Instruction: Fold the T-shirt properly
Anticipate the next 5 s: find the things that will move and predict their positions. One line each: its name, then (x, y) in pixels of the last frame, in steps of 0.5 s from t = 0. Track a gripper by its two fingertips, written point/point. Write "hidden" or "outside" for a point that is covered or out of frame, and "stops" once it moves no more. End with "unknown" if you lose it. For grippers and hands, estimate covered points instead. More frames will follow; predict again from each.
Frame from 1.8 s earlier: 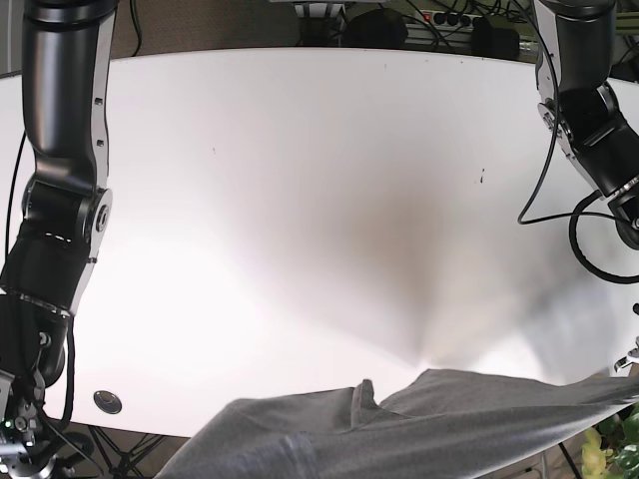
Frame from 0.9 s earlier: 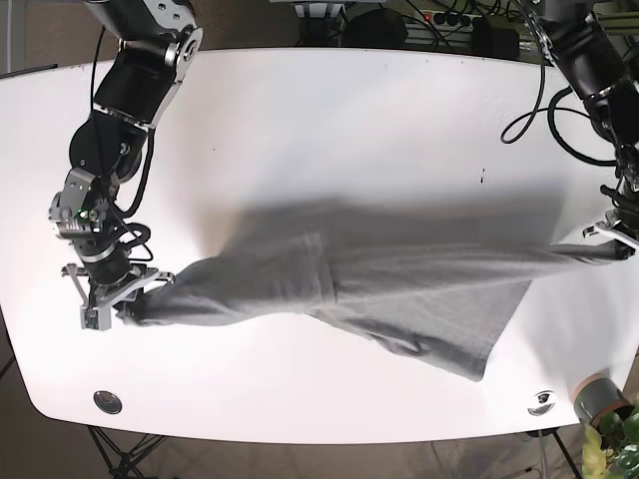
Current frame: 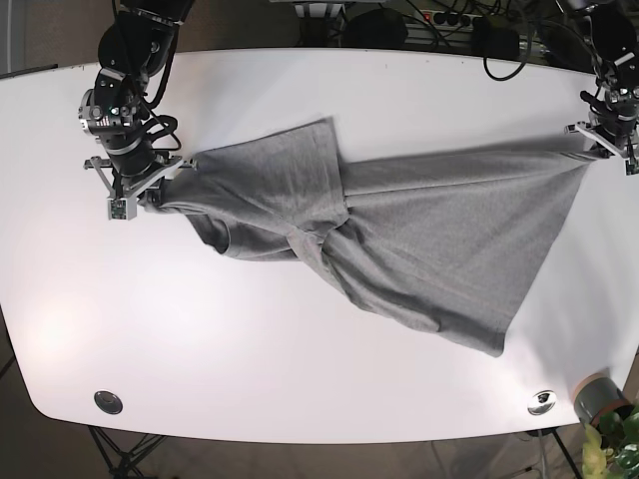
grey T-shirt: (399, 225) (403, 218) (401, 219) (401, 219) (401, 220) (401, 220) (401, 220) (402, 218) (402, 229) (395, 286) (374, 373)
robot's left gripper: (610, 156)/(608, 156) (618, 141)/(589, 144) (597, 212)/(564, 206) (569, 292)/(538, 289) (540, 298)/(510, 298) (529, 296)/(500, 297) (511, 296)/(487, 297) (501, 287)/(500, 287) (517, 302)/(516, 302) (548, 368)/(546, 368) (591, 458)/(590, 458)
robot's right gripper: (156, 202)/(152, 201) (162, 199)/(159, 199) (164, 210)/(161, 210) (163, 215)/(160, 215) (162, 220)/(159, 220) (163, 221)/(159, 221) (164, 227)/(161, 227) (168, 231)/(165, 231) (165, 244)/(162, 244) (135, 316)/(131, 316) (101, 429)/(97, 429)

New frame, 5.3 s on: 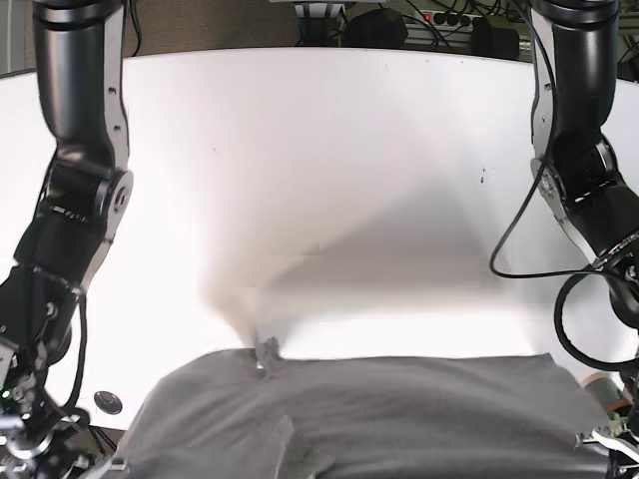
grey T-shirt: (359, 421) (377, 405) (329, 319) (324, 279) (325, 248) (329, 233) (327, 227) stops
robot's left gripper: outside (605, 422)/(603, 422) (571, 332)/(569, 331) (558, 253)/(557, 253) (559, 201)/(558, 201) (569, 177)/(555, 175) (575, 181)/(550, 177) (573, 223)/(547, 218) (572, 217)/(545, 212) (570, 212)/(544, 207) (577, 231)/(551, 227)
robot's right gripper: outside (89, 456)/(85, 456) (97, 321)/(94, 320) (110, 229)/(107, 229) (128, 187)/(125, 187) (134, 155)/(131, 155) (143, 163)/(116, 159) (148, 219)/(121, 215) (154, 274)/(129, 270) (158, 270)/(134, 265) (196, 263)/(172, 260)

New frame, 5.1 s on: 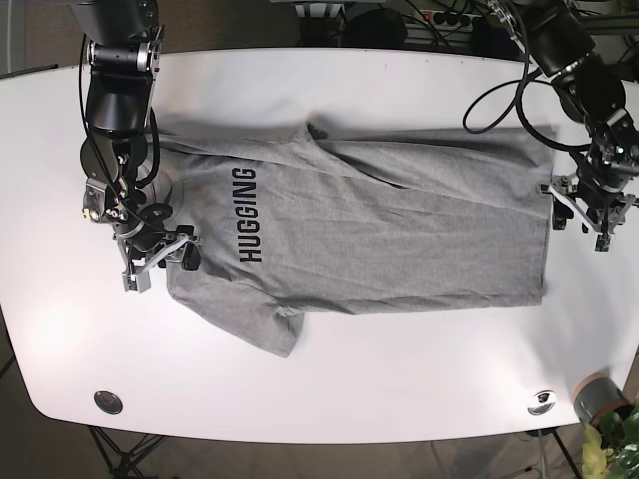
grey T-shirt: (330, 227) (330, 227) (330, 227) (331, 226) (332, 226) (343, 312) (354, 399) (399, 434) (384, 349) (391, 338) (393, 332)
robot's left gripper: (583, 237)/(558, 234) (572, 262)/(537, 261) (552, 256)/(521, 257) (528, 264)/(510, 265) (527, 258)/(526, 259) (537, 328)/(536, 328) (585, 456)/(583, 456) outside (598, 387)/(596, 387) (569, 276)/(567, 275) (582, 260)/(581, 259)
robot's right gripper: (195, 263)/(172, 260) (183, 260)/(181, 259) (185, 260)/(182, 260) (185, 261)/(183, 260) (184, 274)/(182, 274) (159, 344)/(157, 344) outside outside (95, 399)/(93, 399) (151, 296)/(148, 296) (242, 301)/(202, 309)

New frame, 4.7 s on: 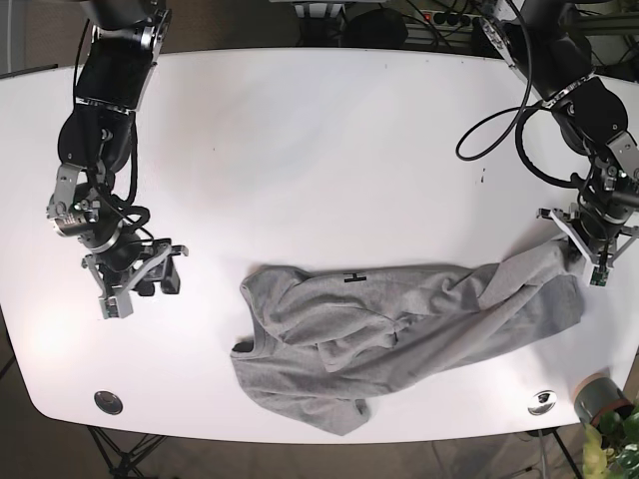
grey T-shirt: (393, 333) (393, 331) (393, 331) (393, 330) (384, 316) (364, 279) (354, 247) (350, 231) (348, 224) (349, 217) (349, 214)
robot's left gripper: (573, 259)/(572, 259) (581, 260)/(580, 260) (581, 260)/(580, 259) (581, 260)/(580, 259) (586, 261)/(585, 260) (573, 218)/(572, 218) (561, 175)/(560, 174) (565, 152)/(564, 152) (590, 161)/(562, 151) (616, 168)/(586, 161) (604, 167)/(573, 159)
robot's right gripper: (176, 291)/(155, 292) (244, 293)/(208, 300) (265, 287)/(230, 294) (261, 285)/(253, 287) (231, 282)/(227, 283) (189, 233)/(186, 233) (165, 182)/(162, 183) (171, 161)/(168, 162) (154, 154)/(150, 154) (166, 150)/(144, 154) (171, 142)/(143, 146)

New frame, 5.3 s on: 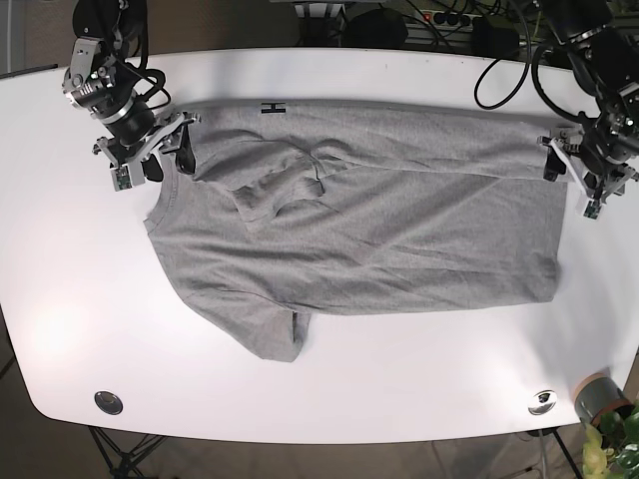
grey T-shirt: (349, 214) (349, 214) (349, 214) (349, 214) (350, 214) (351, 214) (351, 214) (351, 214) (352, 214) (352, 227) (357, 213)
robot's left gripper: (581, 196)/(549, 185) (558, 231)/(524, 220) (560, 233)/(526, 224) (570, 222)/(536, 214) (590, 243)/(556, 239) (594, 293)/(557, 298) (572, 279)/(539, 288) (554, 285)/(520, 294) (540, 293)/(540, 294) (559, 307)/(558, 308) (569, 282)/(568, 282)
robot's right gripper: (189, 175)/(161, 180) (169, 250)/(143, 253) (174, 302)/(149, 303) (198, 298)/(174, 299) (212, 297)/(200, 297) (206, 296)/(203, 296) (206, 296)/(203, 296) (205, 295)/(202, 295) (203, 294)/(200, 294) (185, 315)/(181, 316) (164, 292)/(160, 293)

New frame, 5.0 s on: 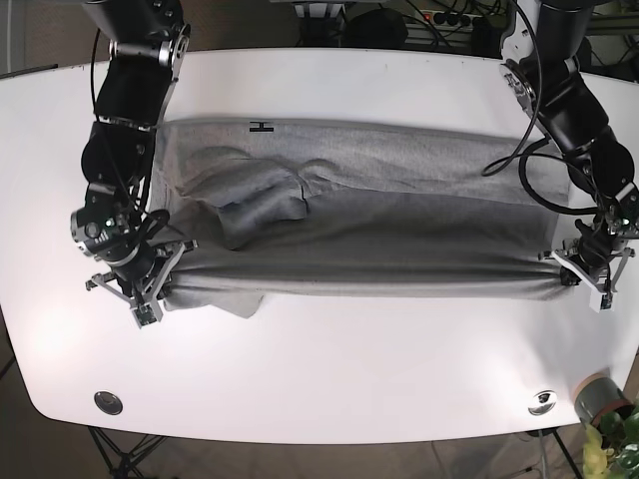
grey T-shirt: (357, 213) (357, 185) (354, 173) stops
robot's left gripper: (569, 282)/(568, 282) (567, 236)/(566, 236) (564, 202)/(561, 202) (585, 216)/(554, 212) (552, 235)/(520, 226) (542, 216)/(511, 207) (542, 212)/(512, 203) stops
robot's right gripper: (164, 292)/(160, 293) (174, 232)/(170, 233) (172, 203)/(167, 204) (198, 209)/(156, 220) (230, 241)/(193, 251) (254, 241)/(221, 251) (241, 242)/(238, 243) (211, 241)/(209, 242) (185, 192)/(182, 193) (209, 182)/(175, 189) (241, 166)/(209, 173)

